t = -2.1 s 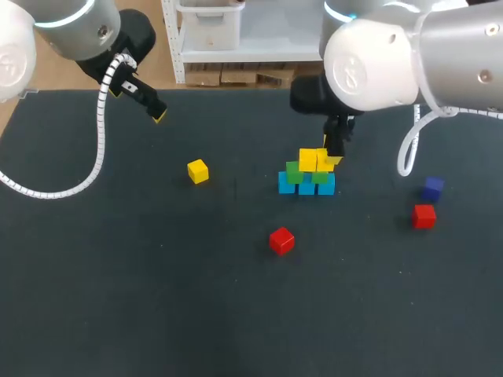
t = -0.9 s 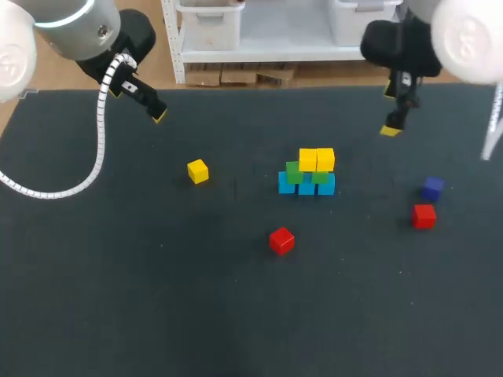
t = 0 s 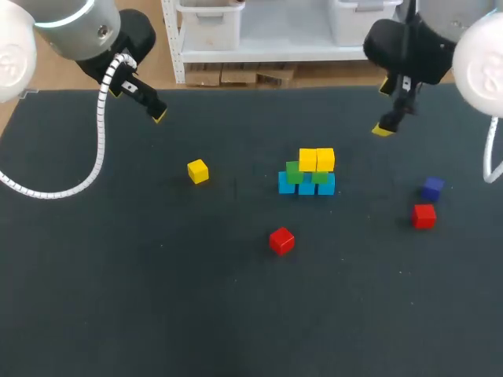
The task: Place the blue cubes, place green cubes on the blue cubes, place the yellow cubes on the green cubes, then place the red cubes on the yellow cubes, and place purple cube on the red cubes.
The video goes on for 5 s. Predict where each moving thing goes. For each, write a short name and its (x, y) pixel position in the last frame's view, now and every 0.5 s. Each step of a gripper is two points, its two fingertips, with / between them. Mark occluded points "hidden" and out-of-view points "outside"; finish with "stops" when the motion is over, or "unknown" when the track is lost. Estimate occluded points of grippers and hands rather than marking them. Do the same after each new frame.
yellow cube: (198, 171) (198, 171) (198, 171) (198, 171) (198, 171) (198, 171) (198, 171) (198, 171) (200, 167) (213, 147) (238, 137)
robot's left gripper: (119, 93)/(156, 117) (119, 93)/(156, 117) (119, 93)/(156, 117) (119, 93)/(156, 117) (138, 104)/(170, 132) (177, 139)/(202, 165) (185, 147)/(206, 173) (186, 154)/(203, 178) (193, 164)/(198, 173) (210, 130)/(211, 141) (237, 130)/(238, 142)
robot's right gripper: (380, 132)/(386, 94) (387, 92)/(408, 59) (390, 96)/(413, 62) stops

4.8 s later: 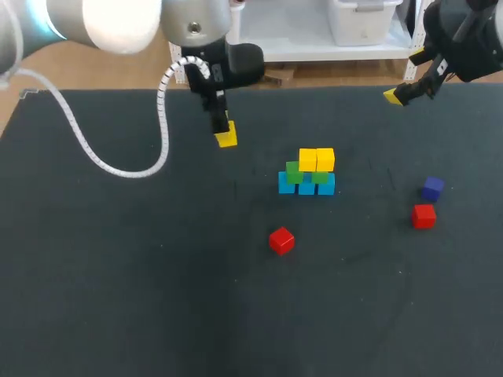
yellow cube: (226, 134) (256, 141) (271, 151) (283, 159) (287, 160) stops
robot's left gripper: (223, 126)/(224, 137) (252, 133)/(254, 144) (273, 143)/(274, 154) (280, 151)/(281, 162) (285, 151)/(285, 162) (287, 152)/(288, 164) (288, 153)/(288, 164) (287, 152)/(288, 164) (288, 153)/(288, 165) (286, 139)/(289, 173) (258, 122)/(267, 157)

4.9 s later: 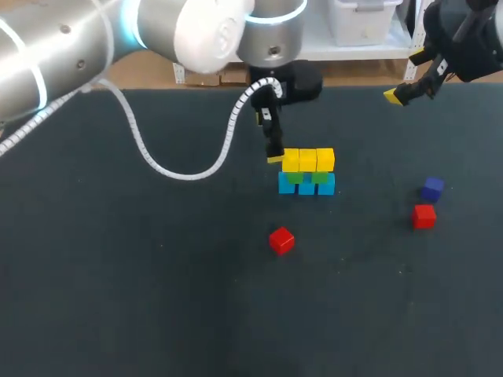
robot's left gripper: (264, 124)/(273, 159) (221, 127)/(234, 162) (190, 114)/(216, 145) (139, 87)/(174, 114) (109, 74)/(150, 98) (98, 67)/(140, 90) stops
robot's right gripper: (390, 96)/(413, 62) (390, 96)/(413, 62) (390, 96)/(413, 62) (390, 96)/(413, 62) (390, 96)/(413, 62) (390, 96)/(413, 62) (390, 96)/(413, 62) (392, 105)/(414, 72) (394, 151)/(403, 114) (419, 193)/(415, 153) (427, 236)/(417, 194)

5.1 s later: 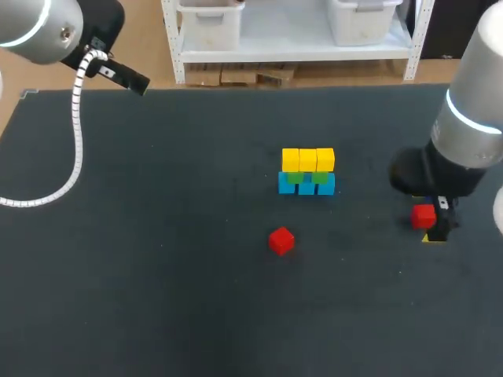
red cube: (424, 217) (424, 217) (418, 196) (413, 176) (395, 147) (363, 128) (339, 129) (326, 139) (321, 144) (318, 145) (317, 146)
robot's right gripper: (429, 239)/(420, 197) (429, 236)/(422, 195) (425, 222)/(420, 199) (421, 201)/(419, 188) (398, 150)/(397, 137) (365, 132)/(362, 119) (334, 136)/(332, 125) (326, 146)/(324, 135) (321, 151)/(320, 139) (319, 152)/(318, 141) (317, 153)/(316, 142)

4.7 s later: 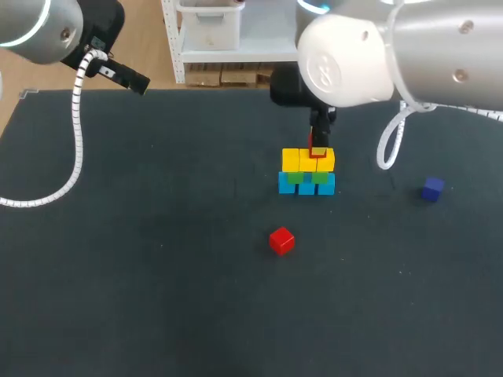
robot's left gripper: (100, 65)/(141, 88) (100, 65)/(141, 88) (100, 65)/(141, 88) (100, 65)/(141, 88) (100, 65)/(141, 88) (100, 65)/(141, 88) (100, 65)/(141, 88) (100, 65)/(141, 88) (101, 65)/(141, 88) (161, 96)/(196, 125) (199, 127)/(226, 155)
robot's right gripper: (318, 153)/(317, 141) (317, 153)/(316, 142) (318, 164)/(315, 133) (327, 142)/(329, 108) (363, 121)/(378, 87) (415, 106)/(436, 72) (445, 101)/(472, 69) (451, 102)/(480, 69) stops

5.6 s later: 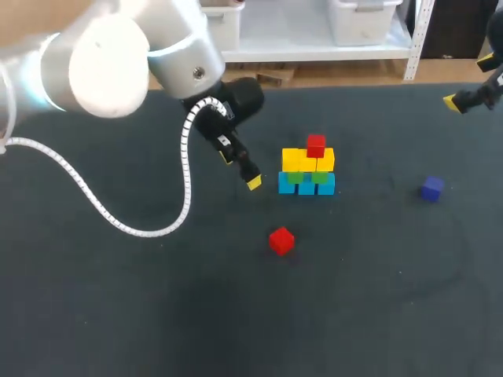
red cube: (281, 241) (281, 241) (281, 241) (281, 241) (281, 241) (280, 240) (276, 237) (268, 220) (258, 194) (271, 166) (287, 148)
robot's left gripper: (232, 161)/(253, 184) (235, 157)/(251, 188) (242, 164)/(254, 198) (274, 187)/(286, 223) (266, 210)/(288, 245) (268, 218)/(290, 249) (273, 226)/(281, 237) (266, 217)/(269, 230) (248, 187)/(251, 202) (278, 150)/(280, 163) (292, 140)/(292, 152)

